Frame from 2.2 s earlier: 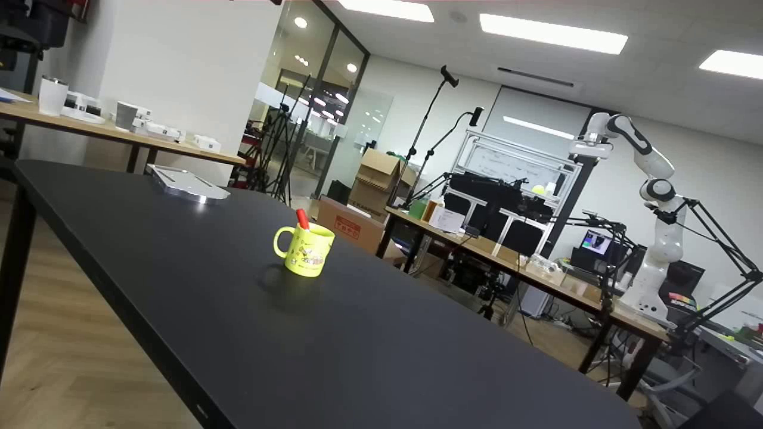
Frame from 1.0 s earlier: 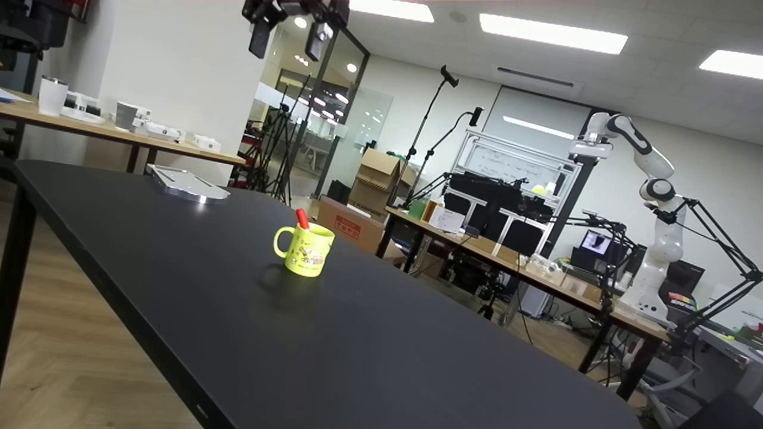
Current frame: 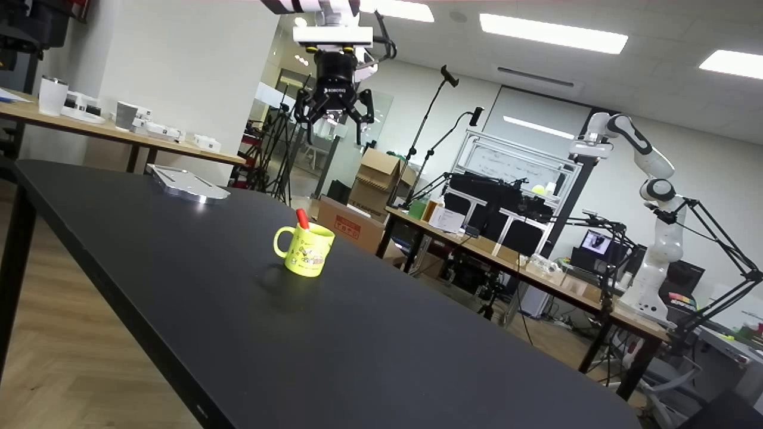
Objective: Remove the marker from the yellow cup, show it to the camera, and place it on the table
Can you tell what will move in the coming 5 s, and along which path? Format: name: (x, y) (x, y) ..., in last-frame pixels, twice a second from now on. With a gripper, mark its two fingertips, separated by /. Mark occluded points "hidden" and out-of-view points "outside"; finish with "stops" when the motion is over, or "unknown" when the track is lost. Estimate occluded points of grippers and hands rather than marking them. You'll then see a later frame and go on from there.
gripper: (357, 143)/(313, 143) (341, 159)/(300, 155) (335, 168)/(295, 164) (334, 174)/(295, 171) (325, 193)/(286, 190) (326, 204)/(287, 203) (320, 215)/(293, 214) (308, 219)/(302, 219) (309, 216)/(308, 215) (321, 214)/(300, 213) (327, 213)/(289, 211)

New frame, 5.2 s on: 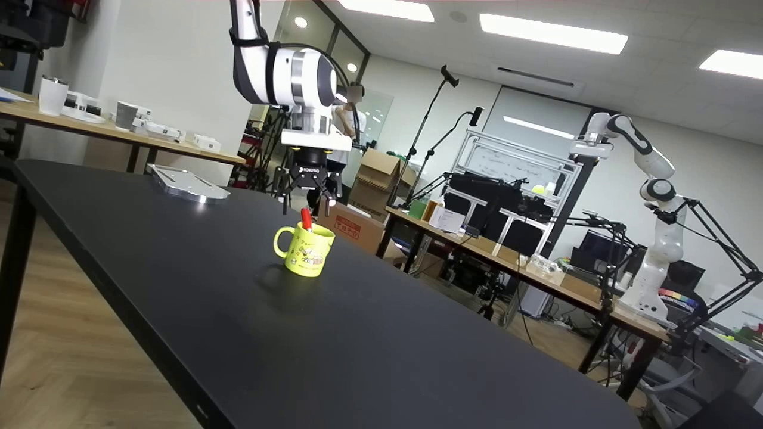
red and white marker: (310, 241) (310, 240) (309, 238) (315, 223) (331, 189) (309, 234) (285, 285) (277, 307) (281, 307) (302, 303) (324, 300)
gripper: (326, 215)/(287, 213) (317, 221)/(297, 220) (312, 220)/(303, 220) (318, 207)/(309, 206) (336, 173)/(326, 173) (345, 192)/(332, 192) (314, 260)/(299, 256) (312, 280)/(299, 274) (313, 280)/(300, 274) (313, 280)/(300, 274) (327, 277)/(314, 271)

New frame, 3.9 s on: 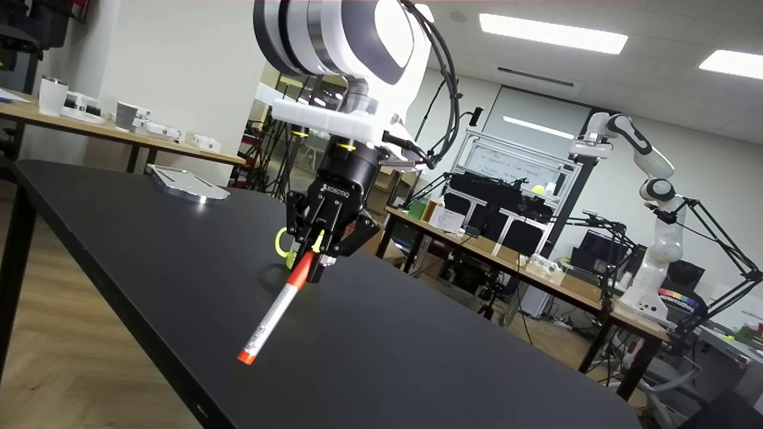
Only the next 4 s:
red and white marker: (278, 307) (299, 304) (321, 300) (360, 305) (414, 331) (435, 355) (447, 369) (465, 395) (497, 421)
gripper: (313, 280)/(300, 274) (313, 280)/(300, 274) (321, 279)/(308, 272) (388, 278)/(376, 272) (442, 311)/(429, 304) (457, 336)/(445, 328) (472, 340)/(457, 331) (495, 335)/(453, 312) (494, 300)/(440, 275)

